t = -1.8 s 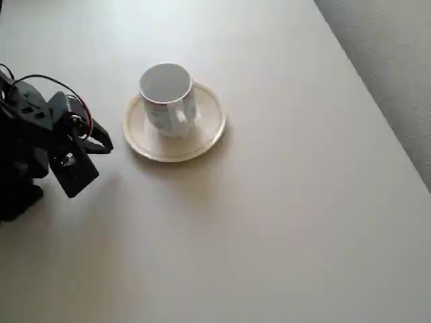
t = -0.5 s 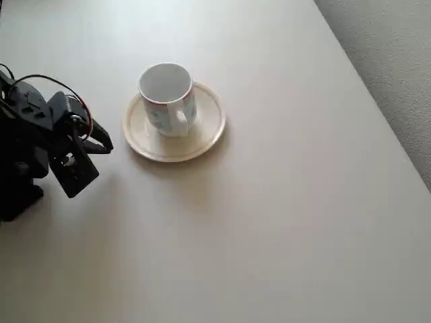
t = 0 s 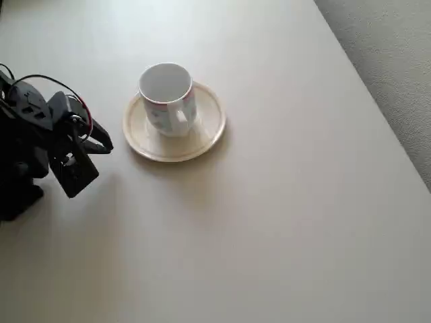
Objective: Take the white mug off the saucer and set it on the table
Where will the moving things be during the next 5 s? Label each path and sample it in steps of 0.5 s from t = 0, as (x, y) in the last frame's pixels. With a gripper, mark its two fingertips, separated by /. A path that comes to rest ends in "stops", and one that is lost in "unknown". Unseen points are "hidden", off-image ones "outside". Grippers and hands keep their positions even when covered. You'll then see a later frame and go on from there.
white patterned mug: (168, 100) (168, 100) (168, 100) (168, 100) (168, 100) (167, 100) (163, 97) (166, 66) (179, 143) (179, 174) (177, 187)
black robot gripper: (112, 147)/(110, 152) (123, 145)/(120, 150) (119, 69)/(96, 94) (158, 90)/(133, 104) (161, 106)/(141, 116) (154, 109)/(148, 113) (150, 104)/(145, 108) (146, 77)/(141, 82) (159, 145)/(154, 149) (160, 173)/(154, 178) (161, 183)/(152, 189)

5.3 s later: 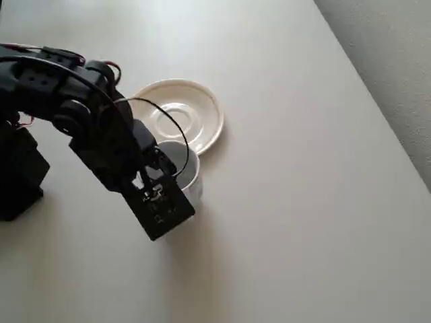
black robot gripper: (163, 172)/(148, 179) (125, 109)/(124, 115) (120, 139)/(119, 144) (117, 157)/(116, 160) stops

